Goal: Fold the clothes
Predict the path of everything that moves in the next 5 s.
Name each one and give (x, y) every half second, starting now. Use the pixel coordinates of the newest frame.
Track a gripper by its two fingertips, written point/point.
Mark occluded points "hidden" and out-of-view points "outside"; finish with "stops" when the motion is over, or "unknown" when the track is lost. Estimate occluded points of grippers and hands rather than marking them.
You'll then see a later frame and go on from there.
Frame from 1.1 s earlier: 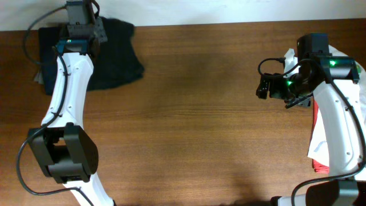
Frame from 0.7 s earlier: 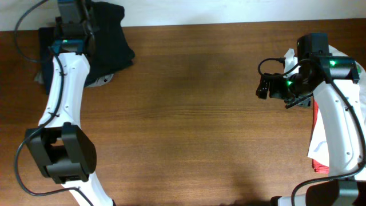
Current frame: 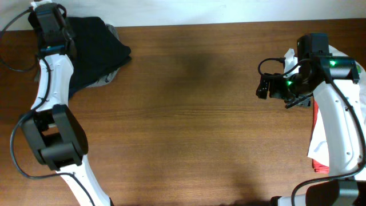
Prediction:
folded black garment: (83, 51) (79, 52) (79, 57) stops
robot's left gripper: (47, 23)/(48, 23) (25, 29)/(44, 25) (35, 53)/(64, 49) (58, 66)/(58, 66) (28, 39)/(59, 30) (102, 68)/(132, 66) (104, 123)/(138, 125) (104, 139)/(138, 138) (109, 123)/(141, 129) (99, 131)/(133, 138) (100, 137)/(133, 143)

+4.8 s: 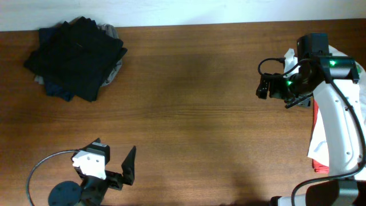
robot's left gripper: (100, 140)/(134, 147) (100, 131)/(133, 137) (101, 127)/(133, 132) (105, 128)/(136, 134) stops
robot's right gripper: (257, 93)/(285, 99) (257, 93)/(285, 99) (257, 93)/(285, 99) (257, 93)/(285, 99) (257, 93)/(285, 99) (257, 93)/(286, 99) (258, 100)/(291, 99) (272, 137)/(307, 133) (247, 131)/(275, 121) (247, 126)/(275, 119) (255, 125)/(284, 123)

